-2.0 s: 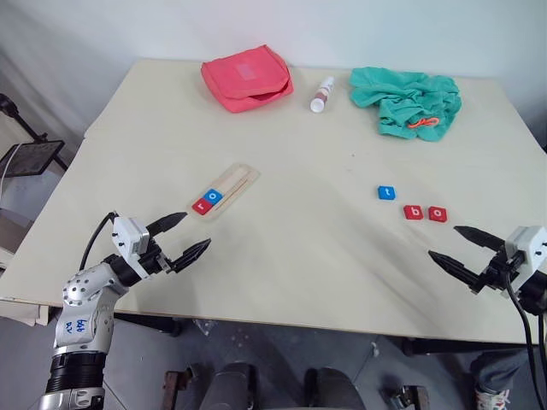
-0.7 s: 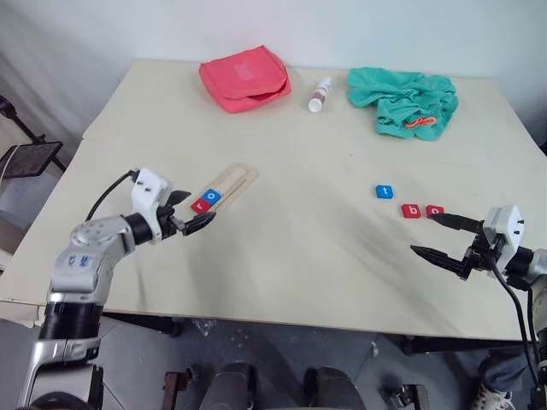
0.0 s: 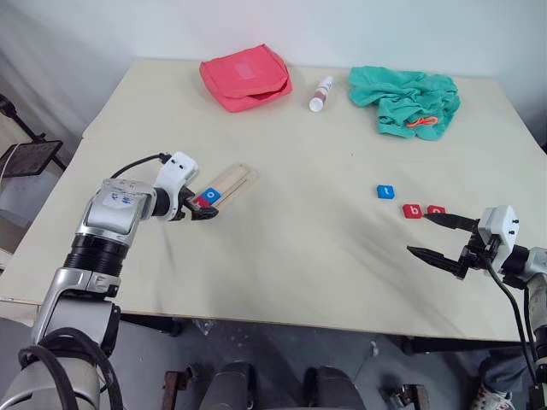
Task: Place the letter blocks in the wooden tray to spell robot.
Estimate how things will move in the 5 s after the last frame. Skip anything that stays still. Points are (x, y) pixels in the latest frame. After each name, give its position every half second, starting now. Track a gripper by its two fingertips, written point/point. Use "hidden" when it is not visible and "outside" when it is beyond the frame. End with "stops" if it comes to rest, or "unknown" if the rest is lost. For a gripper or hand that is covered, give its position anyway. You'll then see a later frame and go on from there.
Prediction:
wooden tray: (223, 191) (226, 190) (239, 199) (307, 220) (335, 257) (338, 265) stops
red letter r block: (201, 203) (203, 201) (214, 208) (274, 220) (297, 250) (303, 257) stops
blue letter o block: (211, 196) (213, 193) (228, 202) (291, 218) (316, 251) (320, 258) stops
left gripper: (196, 195)/(219, 211) (197, 193)/(218, 210) (210, 199)/(229, 221) (276, 208)/(285, 238) (298, 238)/(306, 271) (304, 244)/(313, 278) (310, 184)/(320, 221) (271, 198)/(273, 244) (248, 226)/(249, 270) (251, 226)/(251, 271) (253, 226)/(253, 271)
right gripper: (423, 215)/(407, 247) (424, 208)/(408, 241) (425, 207)/(407, 238) (427, 249)/(419, 287) (438, 255)/(429, 294) (438, 252)/(427, 291) (456, 234)/(436, 266) (466, 227)/(430, 242) (459, 228)/(420, 233) (446, 217)/(407, 221) (433, 206)/(395, 210)

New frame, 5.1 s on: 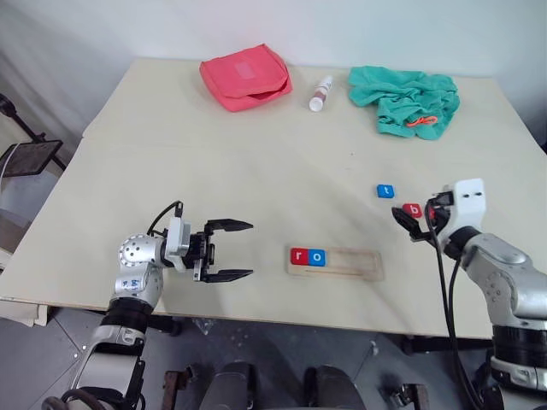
red letter b block: (412, 211) (410, 211) (405, 213) (411, 226) (416, 259) (412, 262) (412, 262) (413, 263) (393, 244) (358, 244) (339, 255)
left gripper: (254, 226)/(254, 272) (254, 237)/(253, 284) (254, 239)/(253, 287) (252, 231)/(253, 277) (253, 227)/(255, 272) (253, 227)/(255, 272) (252, 230)/(254, 275) (248, 241)/(249, 287) (248, 235)/(249, 281) stops
right gripper: (431, 203)/(392, 208) (419, 202)/(390, 211) (414, 208)/(394, 212) (420, 220)/(399, 224) (428, 252)/(403, 254) (430, 247)/(398, 254) (423, 236)/(408, 268) (415, 251)/(411, 279) (396, 236)/(392, 254) (361, 236)/(358, 255) (342, 244)/(340, 271)

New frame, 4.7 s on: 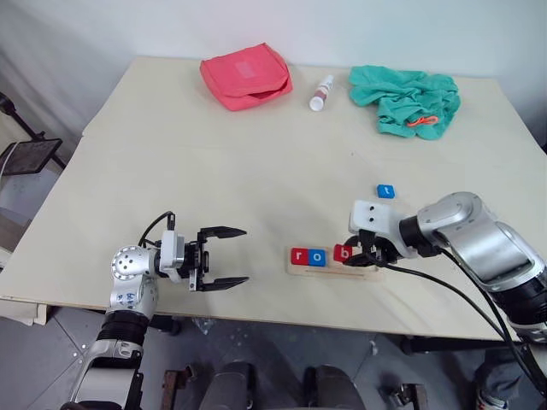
right gripper: (344, 244)/(343, 263) (340, 244)/(337, 276) (332, 241)/(330, 280) (329, 250)/(326, 272) (330, 261)/(327, 267) (334, 258)/(332, 263) (343, 252)/(342, 256) (350, 246)/(349, 250) (343, 247)/(342, 251) (347, 247)/(346, 250) (420, 231)/(397, 247)

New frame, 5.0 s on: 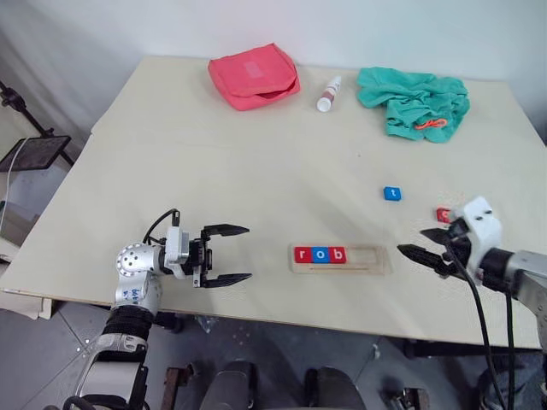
red letter o block: (445, 215) (444, 215) (442, 214) (440, 212) (438, 212) (440, 213) (442, 220) (433, 237) (423, 254) (418, 261) (421, 262)
left gripper: (250, 231)/(252, 275) (250, 231)/(252, 275) (250, 232)/(252, 276) (251, 239)/(253, 284) (251, 247)/(251, 294) (253, 243)/(253, 290) (255, 235)/(257, 280) (257, 235)/(259, 280) (260, 235)/(261, 279) (263, 237)/(265, 283) (256, 245)/(258, 291)
right gripper: (420, 231)/(397, 247) (442, 235)/(413, 246) (465, 239)/(429, 245) (462, 221)/(425, 225) (451, 205)/(416, 208) (450, 206)/(421, 208) (452, 215)/(430, 215) (449, 229)/(420, 232) (447, 243)/(410, 249) (429, 237)/(406, 263) (418, 247)/(410, 278)

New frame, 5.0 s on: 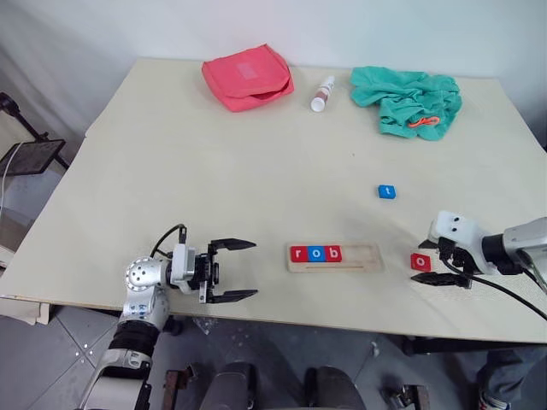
red letter o block: (421, 262) (402, 244) (370, 245) (351, 251) (350, 252) (350, 252) (347, 253) (346, 253) (343, 253) stops
left gripper: (256, 245)/(258, 291) (258, 241)/(259, 286) (257, 243)/(259, 289) (255, 246)/(257, 292) (255, 246)/(257, 292) (255, 243)/(257, 289) (246, 240)/(248, 285) (236, 237)/(238, 281) (229, 230)/(232, 272) (227, 226)/(231, 268) (224, 233)/(225, 278)
right gripper: (418, 247)/(410, 278) (400, 232)/(395, 255) (368, 235)/(365, 254) (347, 239)/(348, 262) (347, 235)/(348, 265) (360, 238)/(359, 258) (360, 248)/(359, 252) (365, 242)/(363, 248) (419, 216)/(395, 237) (423, 192)/(388, 204) (397, 184)/(366, 191)

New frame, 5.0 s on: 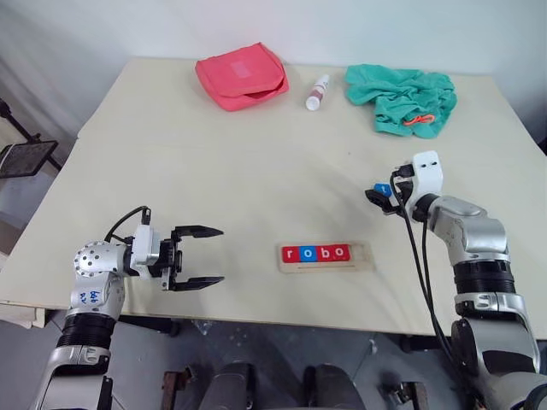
blue letter t block: (382, 190) (377, 187) (379, 187) (397, 226) (406, 254) (407, 261) (406, 263) (406, 263) (408, 264) (399, 254) (391, 245)
left gripper: (224, 233)/(225, 278) (223, 231)/(223, 278) (222, 229)/(223, 275) (222, 224)/(224, 269) (222, 225)/(225, 270) (224, 227)/(227, 272) (227, 229)/(230, 274) (232, 232)/(232, 278) (229, 240)/(230, 288) stops
right gripper: (397, 184)/(366, 191) (388, 182)/(366, 188) (388, 183)/(370, 187) (408, 222)/(386, 225) (417, 251)/(395, 253) (423, 255)/(395, 266) (425, 252)/(397, 276) (410, 240)/(409, 277) (401, 246)/(406, 282) (396, 240)/(398, 269) (390, 234)/(390, 256)

